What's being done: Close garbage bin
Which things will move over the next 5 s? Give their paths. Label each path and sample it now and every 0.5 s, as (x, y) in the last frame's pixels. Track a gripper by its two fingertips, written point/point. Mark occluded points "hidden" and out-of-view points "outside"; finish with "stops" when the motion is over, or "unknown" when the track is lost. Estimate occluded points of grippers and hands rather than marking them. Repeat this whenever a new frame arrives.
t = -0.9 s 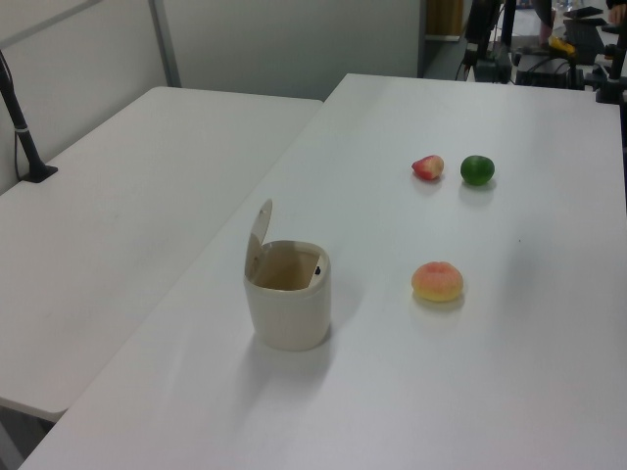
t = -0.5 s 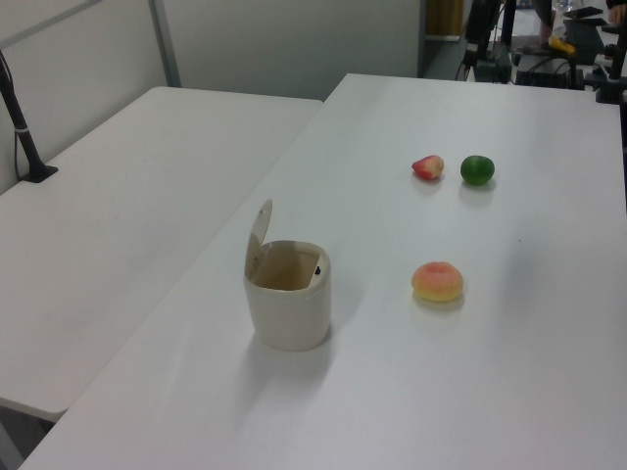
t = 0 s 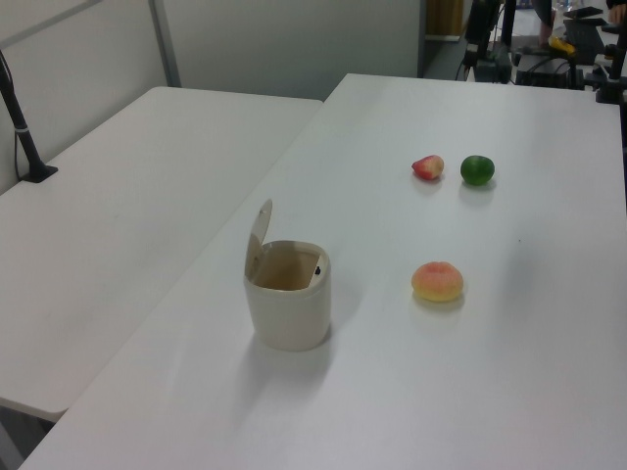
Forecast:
gripper: (480, 53)/(470, 66) (475, 66)/(471, 73) (472, 73)/(472, 73) (459, 78)/(459, 78) (424, 86)/(424, 87) (378, 107)/(378, 107) (328, 122)/(328, 122) (292, 145)/(292, 145) (271, 166)/(271, 166) (256, 183)/(256, 183) (251, 198)/(251, 198)

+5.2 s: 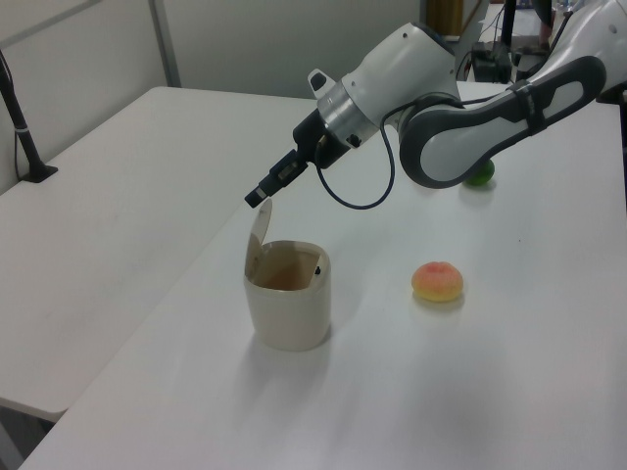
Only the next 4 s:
gripper: (250, 202)/(249, 202) (250, 206)/(250, 206) (254, 215)/(254, 215) (274, 245)/(274, 245) (289, 252)/(289, 252) (291, 252)/(291, 252) (306, 238)/(306, 238) (364, 170)/(363, 171) (457, 92)/(449, 102)

